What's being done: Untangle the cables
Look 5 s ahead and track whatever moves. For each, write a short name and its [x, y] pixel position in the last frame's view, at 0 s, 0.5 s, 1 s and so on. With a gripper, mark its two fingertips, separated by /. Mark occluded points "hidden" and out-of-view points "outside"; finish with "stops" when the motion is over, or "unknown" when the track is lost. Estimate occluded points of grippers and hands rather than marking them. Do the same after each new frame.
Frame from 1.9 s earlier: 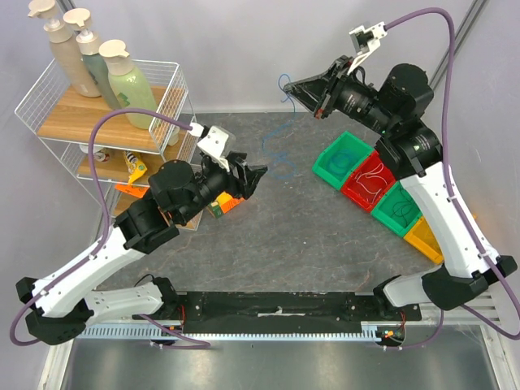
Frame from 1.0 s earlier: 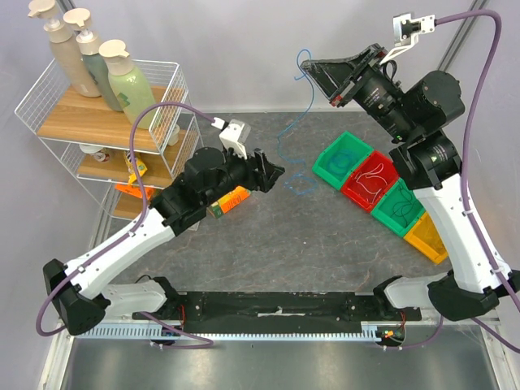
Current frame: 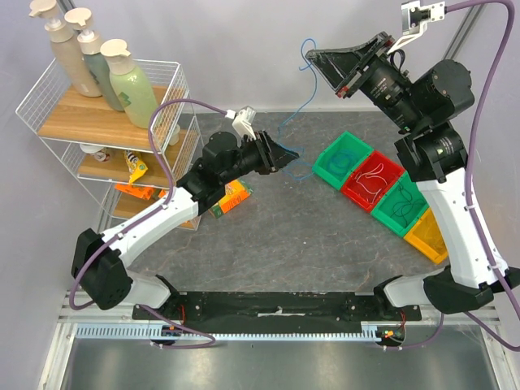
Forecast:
thin blue cable: [297, 119] [303, 114] [305, 116] [309, 118] [305, 114] [307, 119] [314, 116] [319, 113] [321, 111] [314, 112] [314, 111]
robot's left gripper: [292, 156]/[298, 156] [290, 158]/[302, 157] [284, 164]/[296, 163] [280, 162]/[294, 162] [280, 168]/[296, 165] [286, 166]/[286, 166] [276, 173]/[293, 173] [293, 163]/[304, 160] [299, 161]/[310, 158] [297, 167]/[310, 166] [290, 179]/[307, 179]
robot's right gripper: [310, 52]/[310, 52] [320, 49]/[320, 49] [322, 50]/[322, 50] [322, 51]/[322, 51] [322, 52]/[322, 52] [323, 51]/[323, 51] [339, 45]/[339, 45] [337, 47]/[337, 47] [337, 47]/[337, 47] [337, 47]/[337, 47] [332, 48]/[332, 48]

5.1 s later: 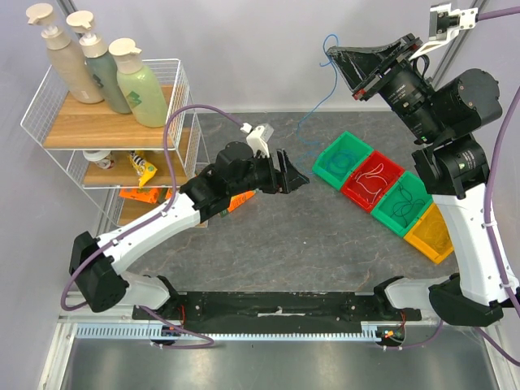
thin blue cable: [314, 110] [309, 112] [318, 107] [349, 106] [369, 106] [376, 131] [365, 125] [351, 115] [348, 125] [349, 146] [344, 158]
robot's left gripper: [290, 179]/[307, 180] [295, 176]/[308, 176] [289, 182]/[289, 182] [275, 198]/[275, 198] [278, 206]/[278, 206] [281, 190]/[300, 205] [287, 188]/[302, 205] [275, 152]/[291, 181] [264, 151]/[281, 183] [272, 151]/[288, 182] [275, 156]/[291, 185]
robot's right gripper: [332, 48]/[332, 48] [331, 48]/[331, 48] [347, 45]/[347, 45] [409, 39]/[409, 39] [433, 41]/[433, 41] [391, 83]/[391, 83] [395, 70]/[395, 70] [375, 58]/[375, 58] [386, 60]/[386, 60] [372, 108]/[372, 108] [349, 153]/[349, 153]

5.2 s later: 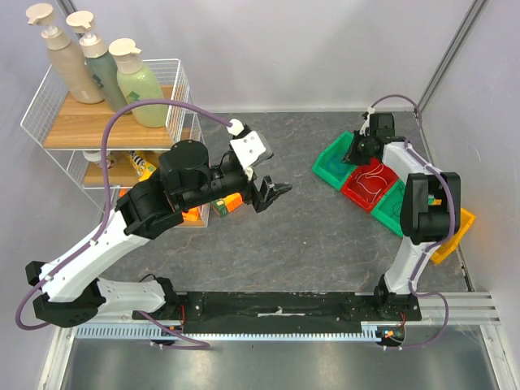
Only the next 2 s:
robot's left gripper: [275, 156]/[291, 185] [275, 158]/[292, 185] [274, 157]/[291, 184] [274, 156]/[291, 183] [269, 142]/[291, 169]
robot's right gripper: [343, 161]/[343, 161] [347, 145]/[347, 145] [343, 159]/[347, 159] [352, 138]/[367, 138] [361, 142]/[392, 140]

